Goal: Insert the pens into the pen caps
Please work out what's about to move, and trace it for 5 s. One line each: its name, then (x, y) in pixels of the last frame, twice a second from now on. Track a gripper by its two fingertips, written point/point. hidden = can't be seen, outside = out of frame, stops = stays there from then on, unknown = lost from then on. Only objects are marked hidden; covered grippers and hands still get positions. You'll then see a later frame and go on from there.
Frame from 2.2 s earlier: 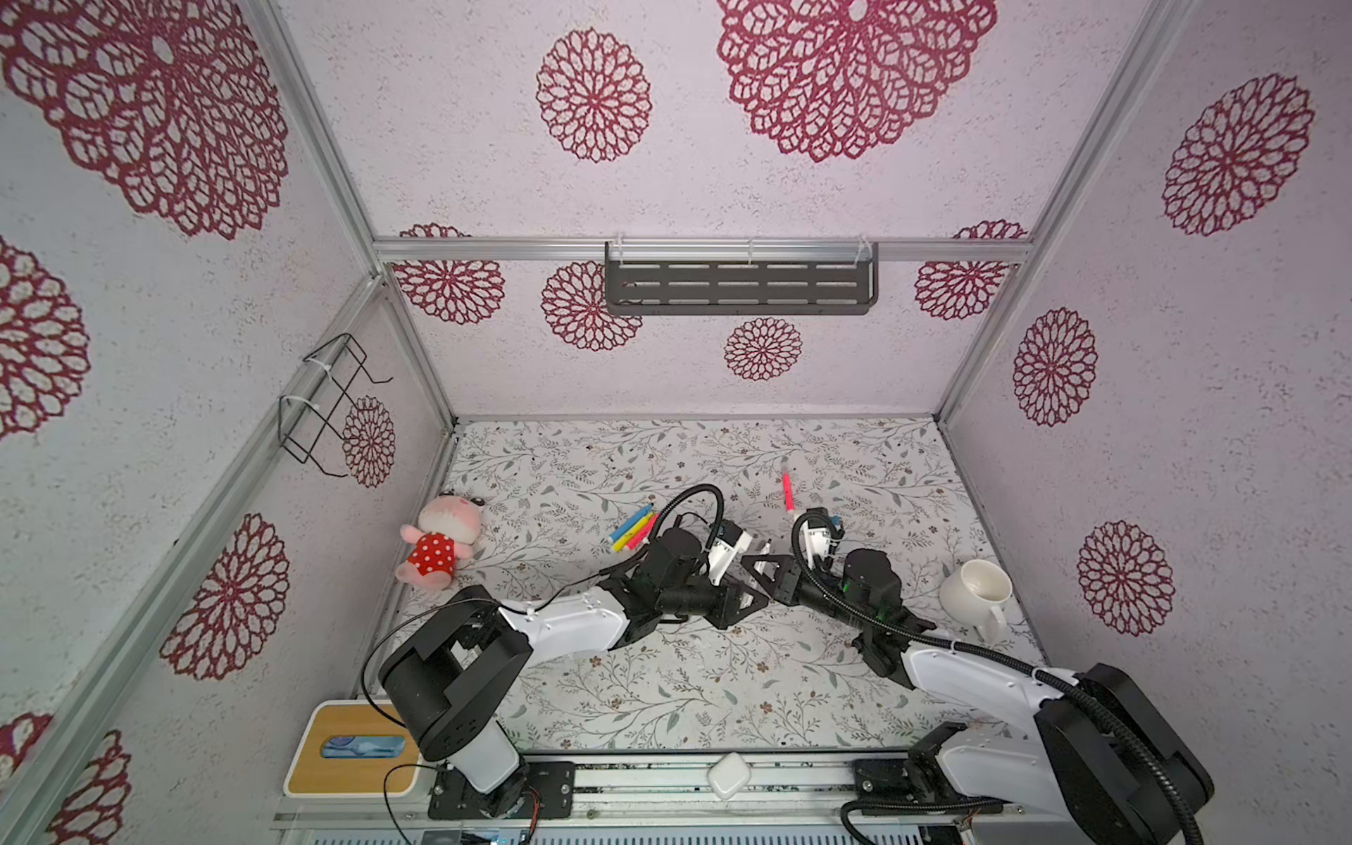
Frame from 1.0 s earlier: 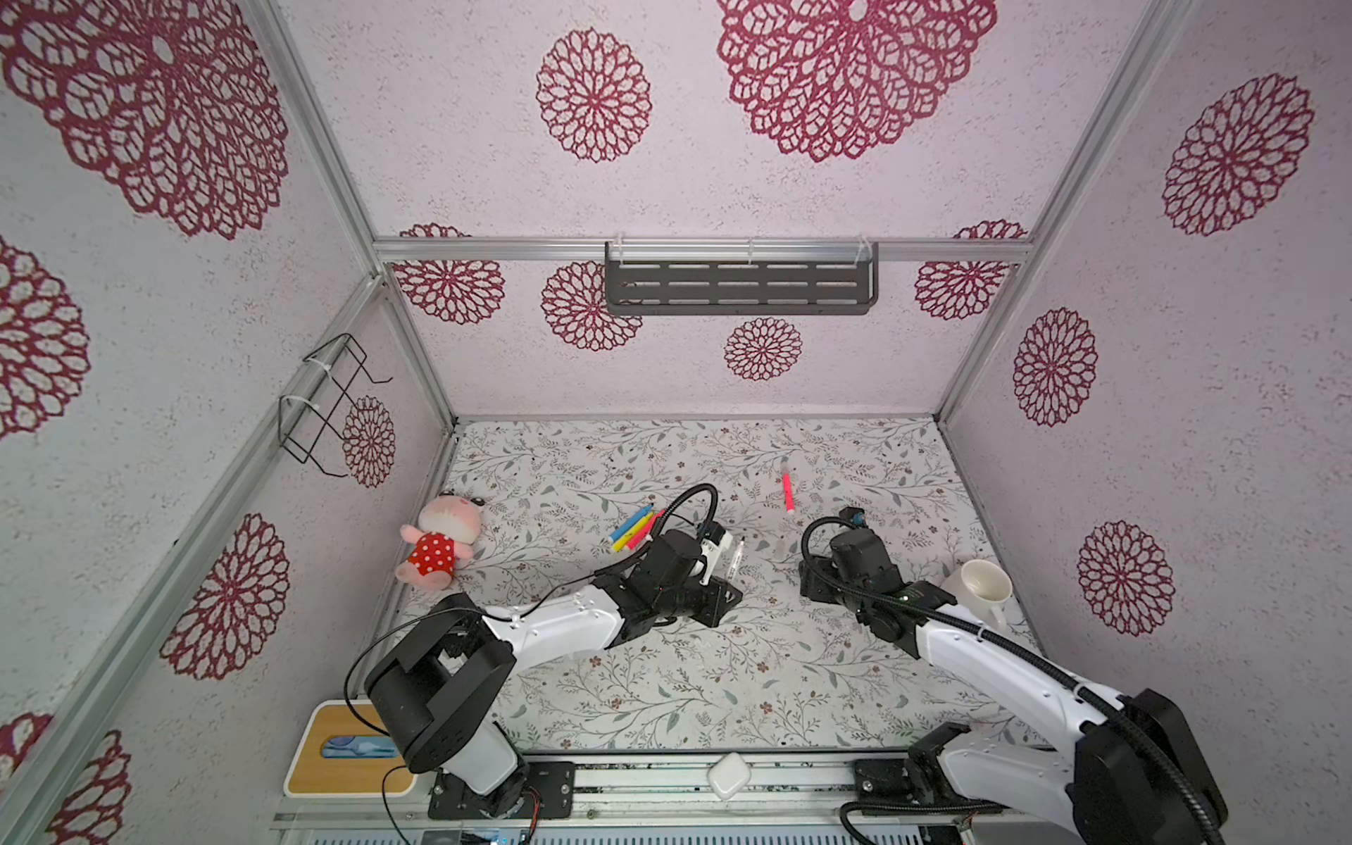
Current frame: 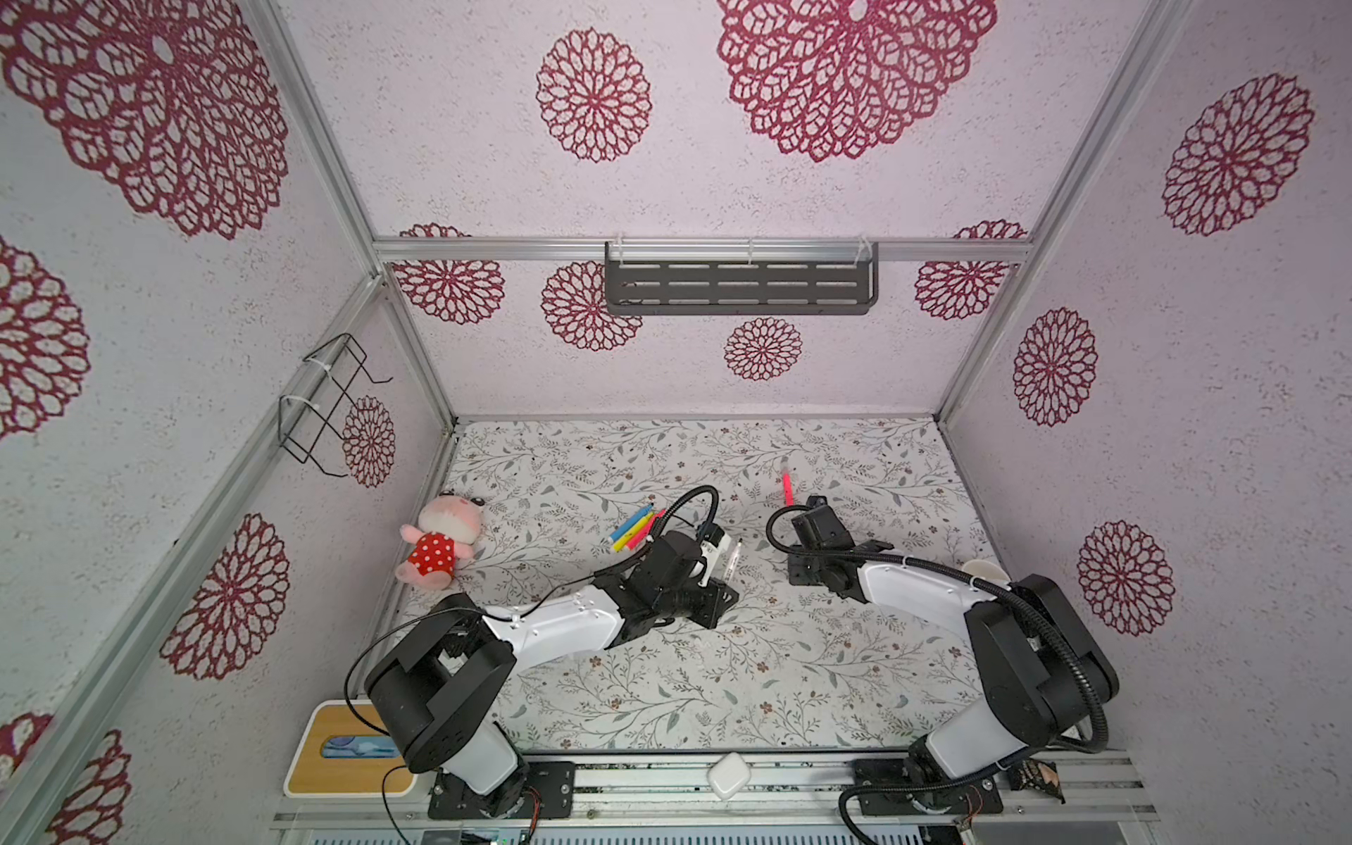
robot's right gripper: (796, 563)/(821, 563) (797, 562)/(816, 562) (803, 554)/(809, 554) (760, 537)/(764, 534) (752, 538)/(754, 534) (751, 545)/(753, 542) (740, 554)/(742, 551) (727, 557)/(732, 547) (740, 535)/(755, 519) (741, 524)/(754, 517) (723, 526)/(728, 521)

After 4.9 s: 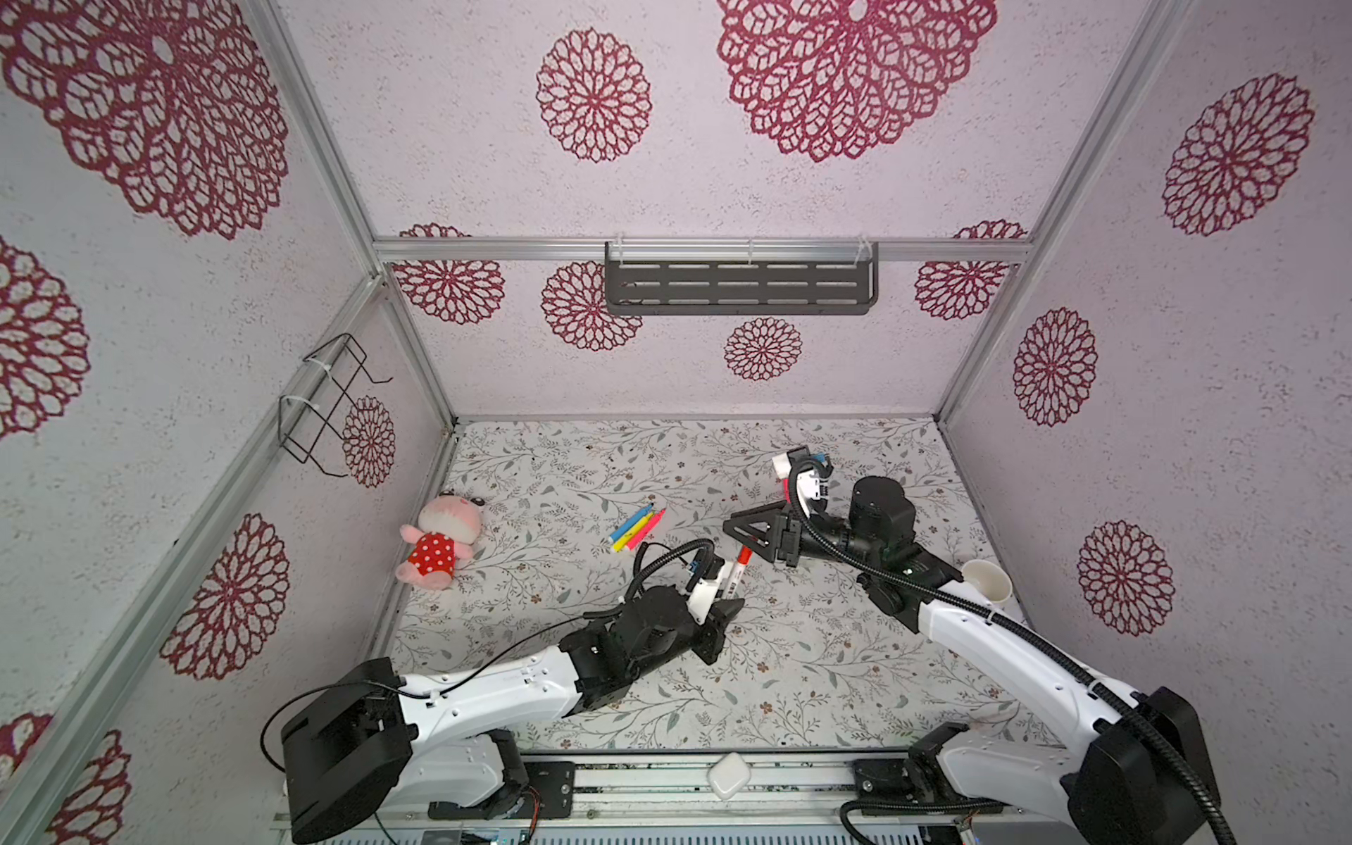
white marker pen: (733, 579) (731, 575) (718, 583) (700, 595) (690, 556) (696, 537) (711, 540) (714, 541) (728, 527) (756, 500) (768, 491)
red pen cap: (744, 553) (741, 543) (729, 551) (709, 563) (693, 527) (698, 509) (713, 513) (718, 513) (730, 502) (760, 465) (768, 458)
robot's left gripper: (733, 595)/(741, 601) (735, 589)/(743, 595) (722, 598)/(729, 603) (707, 609)/(713, 614) (706, 608)/(712, 613) (712, 564)/(718, 568) (727, 566)/(734, 570) (727, 567)/(734, 572) (713, 558)/(737, 571) (678, 556)/(708, 564) (663, 560)/(693, 567)
robot's right gripper: (724, 526)/(731, 518) (719, 528)/(722, 525) (706, 540)/(710, 537) (689, 553)/(694, 550) (686, 553)/(695, 547) (729, 561)/(744, 547) (709, 559)/(721, 549) (701, 556)/(711, 548) (714, 547)/(718, 544) (754, 495)/(761, 495) (764, 481)/(770, 481)

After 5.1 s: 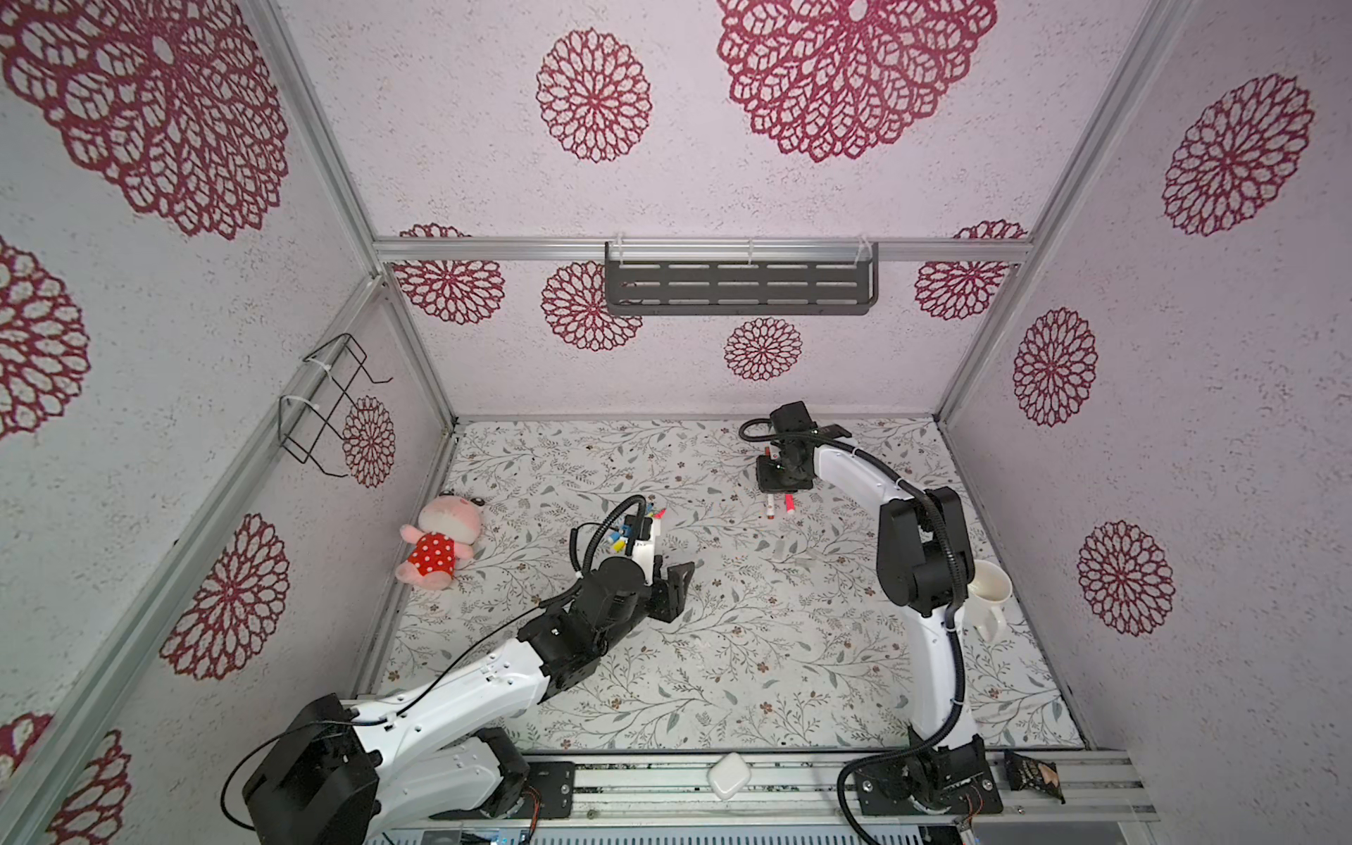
robot's left gripper: (662, 560)/(692, 567) (657, 562)/(687, 569) (653, 564)/(683, 570) (652, 565)/(683, 571) (649, 562)/(680, 568) (647, 563)/(679, 569) (648, 564)/(679, 570) (646, 564)/(677, 569) (634, 555)/(667, 559) (633, 538)/(660, 537) (630, 536)/(654, 536)
robot's right gripper: (766, 483)/(773, 483) (773, 484)/(780, 484) (776, 490)/(795, 490) (756, 475)/(770, 474) (740, 485)/(755, 484) (742, 492)/(759, 491) (753, 491)/(771, 491) (757, 490)/(777, 491) (770, 462)/(794, 464) (792, 526)/(819, 526) (797, 562)/(825, 561)

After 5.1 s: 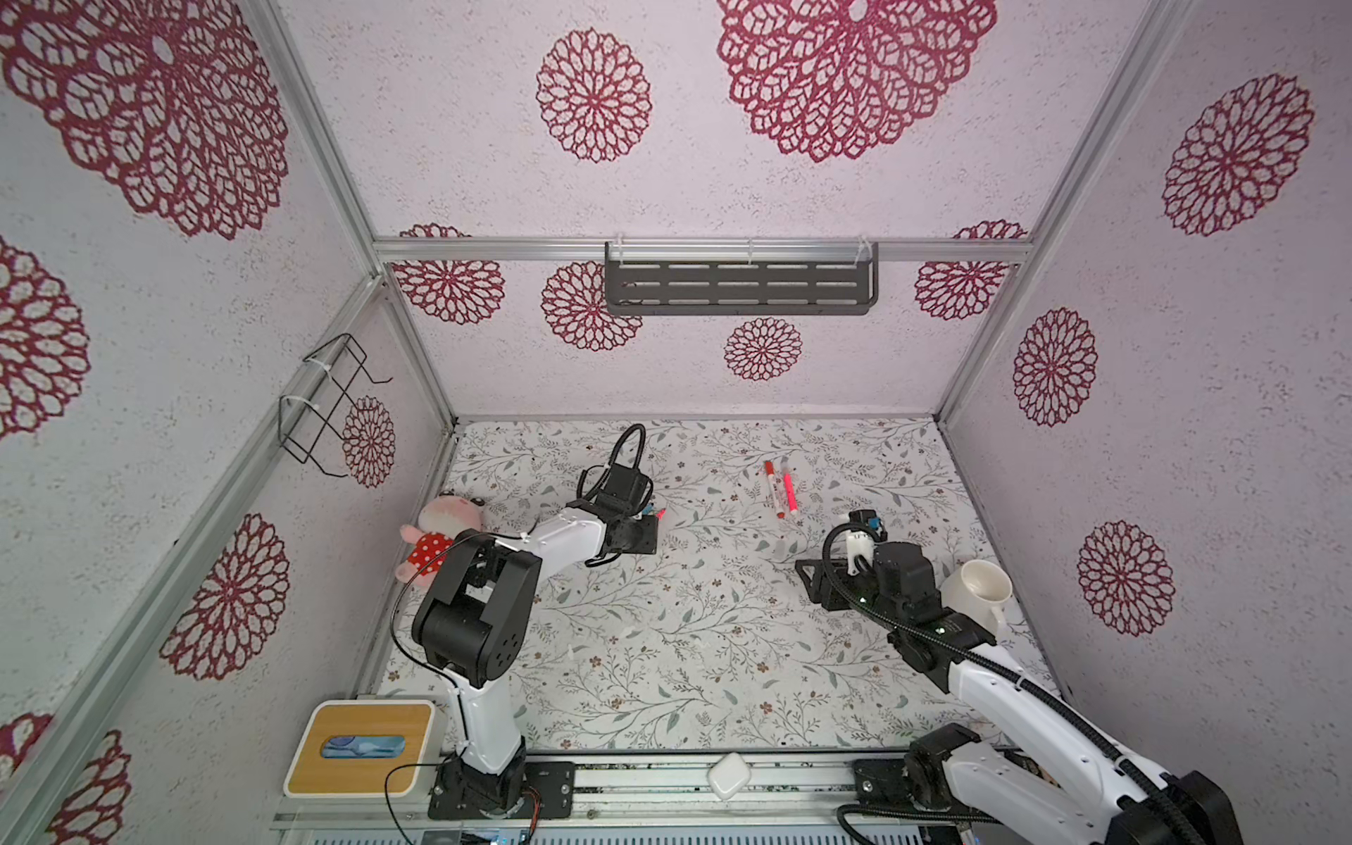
pink highlighter pen: (644, 528) (644, 528) (644, 528) hidden (707, 556) (738, 561) (742, 563) (740, 564) (741, 562) (721, 556) (703, 555)
robot's left gripper: (630, 537)/(654, 538) (629, 535)/(652, 537) (630, 540)/(648, 543) (658, 548)/(664, 550) (696, 553)/(703, 556) (731, 582)/(738, 586) (728, 585)/(735, 589) (719, 579)/(741, 590) (734, 577)/(745, 582) (717, 570)/(724, 573) (702, 587)/(709, 589)
robot's right gripper: (797, 564)/(825, 564) (802, 562)/(829, 562) (805, 562)/(832, 561) (811, 559)/(839, 560) (784, 573)/(809, 576) (745, 563)/(762, 563) (730, 557)/(735, 558) (729, 559)/(734, 559) (729, 555)/(733, 555) (733, 555)/(749, 555) (789, 541)/(815, 546)

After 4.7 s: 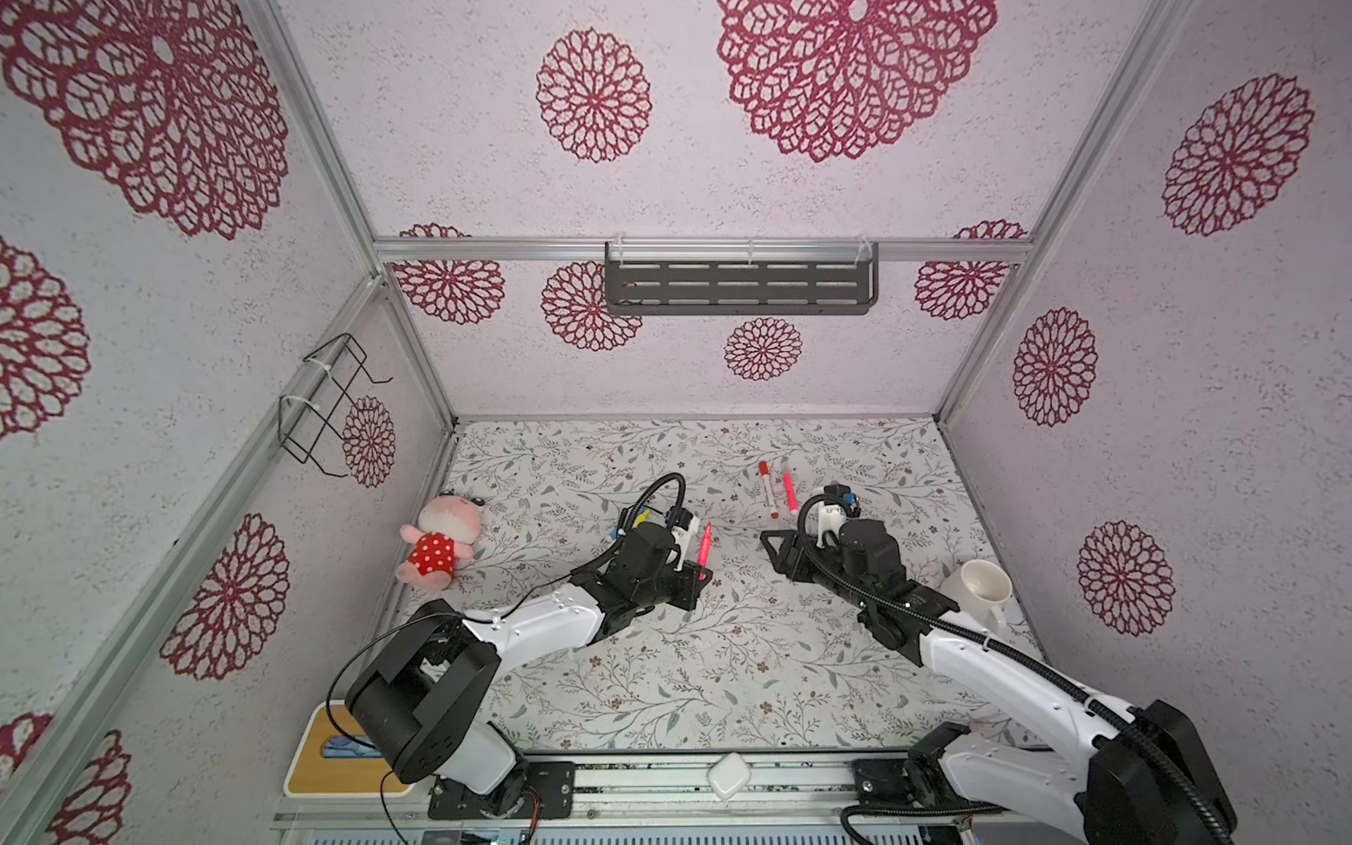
robot's right gripper: (763, 536)/(788, 539) (786, 545)/(807, 548) (768, 537)/(790, 539) (760, 541)/(781, 543) (737, 548)/(756, 548) (741, 563)/(760, 561) (735, 542)/(756, 541) (738, 552)/(759, 550) (743, 562)/(764, 559) (754, 543)/(774, 541) (764, 549)/(779, 548)

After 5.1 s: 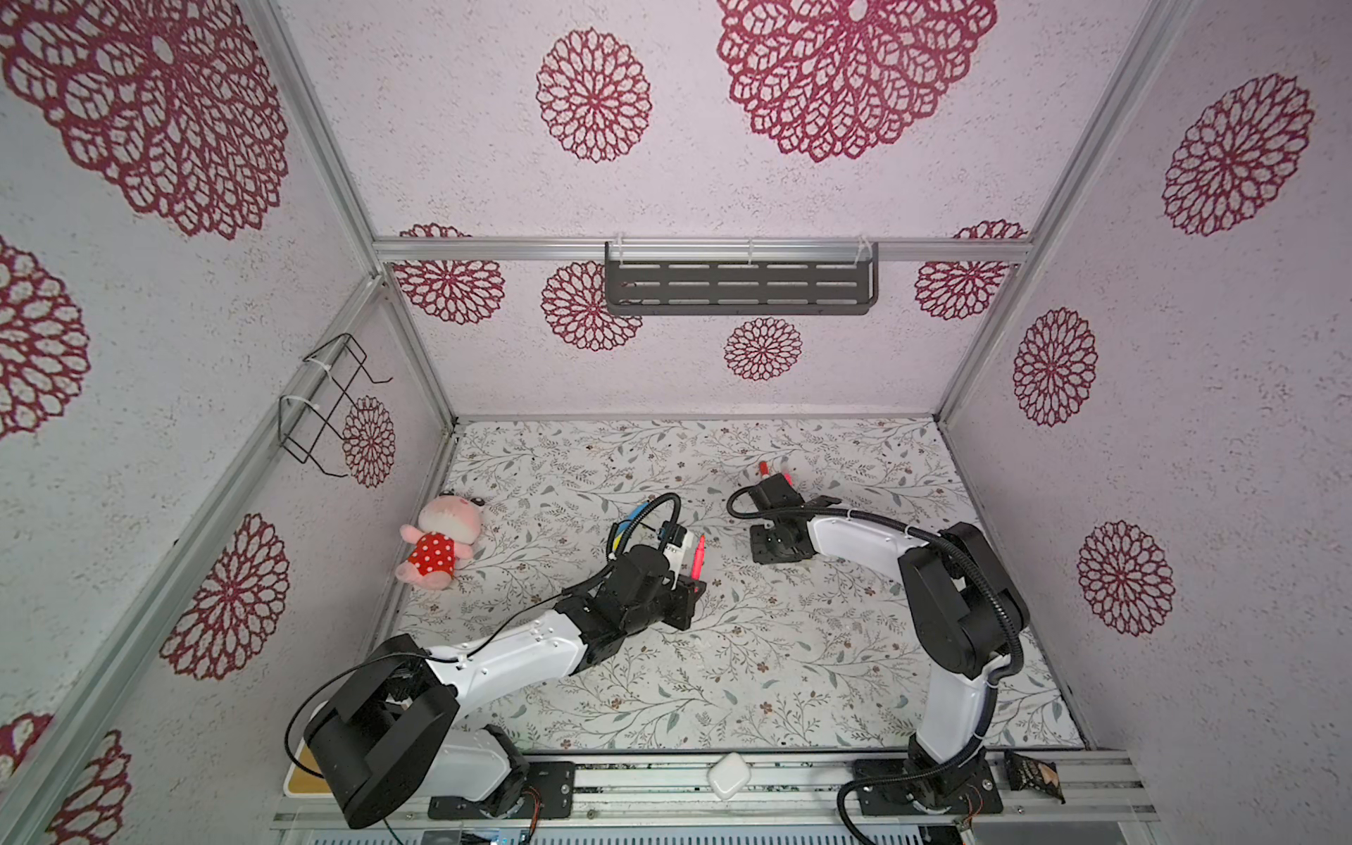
pink highlighter pen: (697, 562) (697, 562) (704, 564) (736, 570) (748, 566) stops
robot's left gripper: (696, 585)/(704, 587) (696, 585)/(703, 588) (701, 585)/(708, 588) (741, 590)/(748, 594) (753, 587)/(760, 591) stops
robot's right gripper: (764, 550)/(779, 549) (766, 553)/(773, 552) (768, 543)/(775, 543) (767, 504)/(769, 505) stops

